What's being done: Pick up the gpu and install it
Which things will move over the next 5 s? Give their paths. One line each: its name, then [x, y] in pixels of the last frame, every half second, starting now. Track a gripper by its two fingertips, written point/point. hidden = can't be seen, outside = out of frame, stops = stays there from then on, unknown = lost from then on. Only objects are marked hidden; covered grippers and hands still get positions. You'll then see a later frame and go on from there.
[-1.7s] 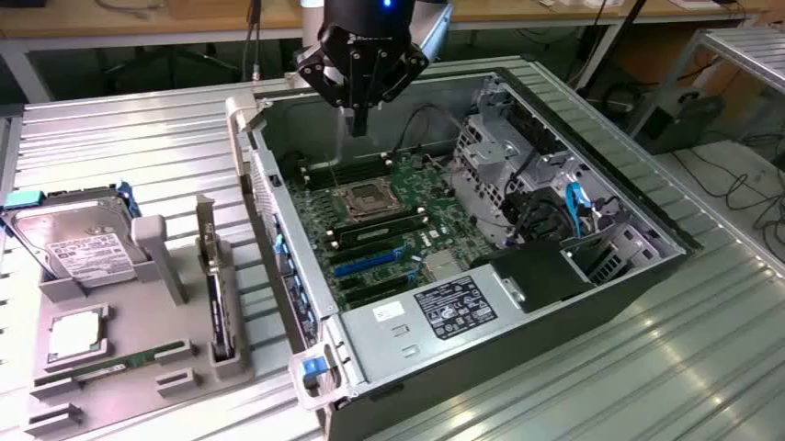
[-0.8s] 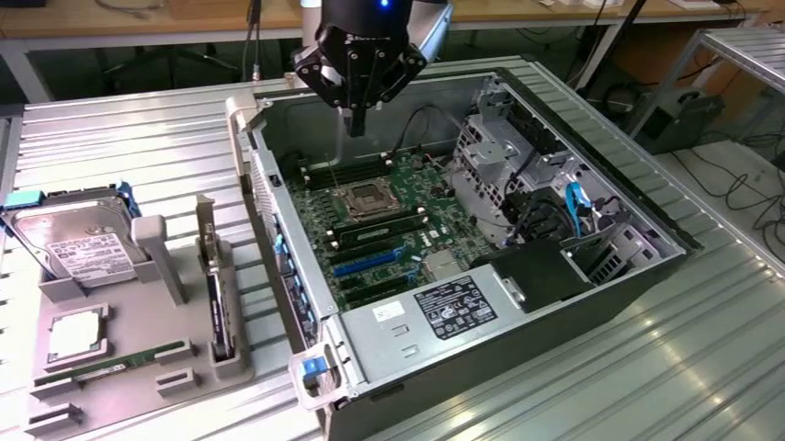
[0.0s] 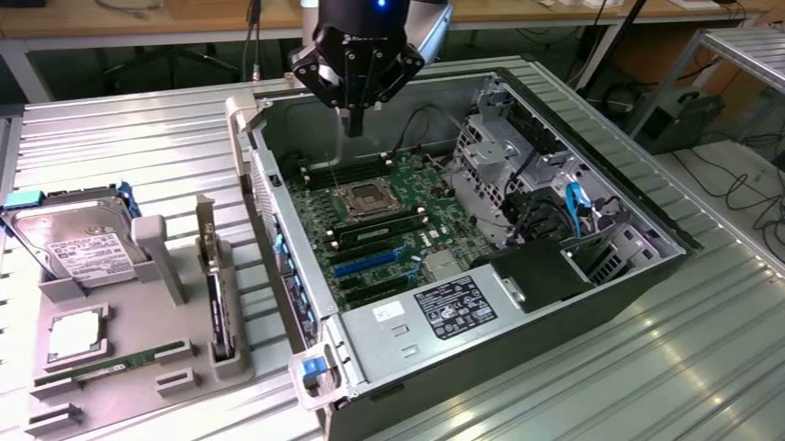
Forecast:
gripper: [354, 131]/[353, 131] [351, 131]/[351, 132] [347, 132]/[347, 132] [347, 132]/[346, 132] [346, 132]/[345, 132] [345, 133]/[344, 133] [343, 133]/[342, 133] [341, 133]/[340, 133] [338, 134]/[337, 134] stops

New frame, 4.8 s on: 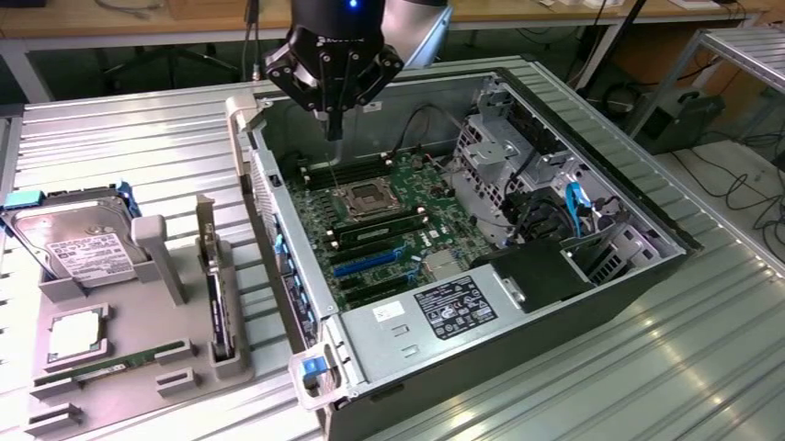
gripper: [334, 134]/[333, 134] [331, 135]/[331, 135] [329, 135]/[329, 135] [327, 136]/[326, 136] [325, 136]/[324, 136] [322, 136]/[322, 136] [319, 137]/[318, 137] [315, 137]/[315, 138] [311, 138]/[311, 138] [306, 139]/[306, 139] [303, 139]/[302, 140]

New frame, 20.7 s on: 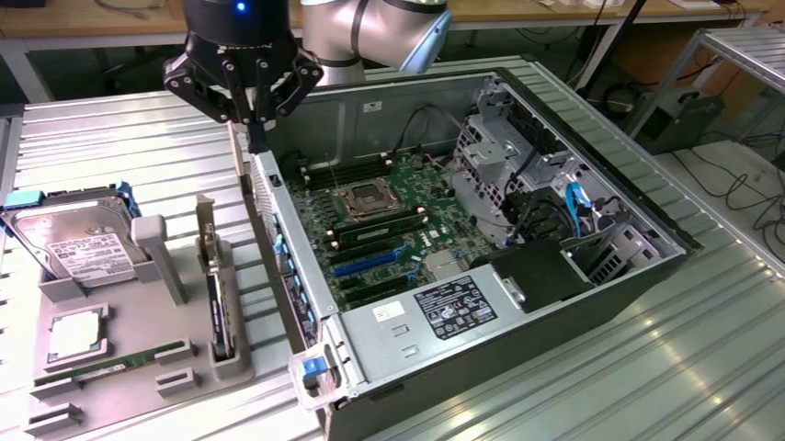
gripper: [259, 147]/[259, 147] [258, 147]/[258, 147] [257, 147]/[256, 147] [255, 147]/[255, 147] [254, 148]/[254, 148] [253, 148]/[253, 148] [252, 148]/[251, 148] [250, 148]/[249, 148] [247, 149]/[246, 149] stops

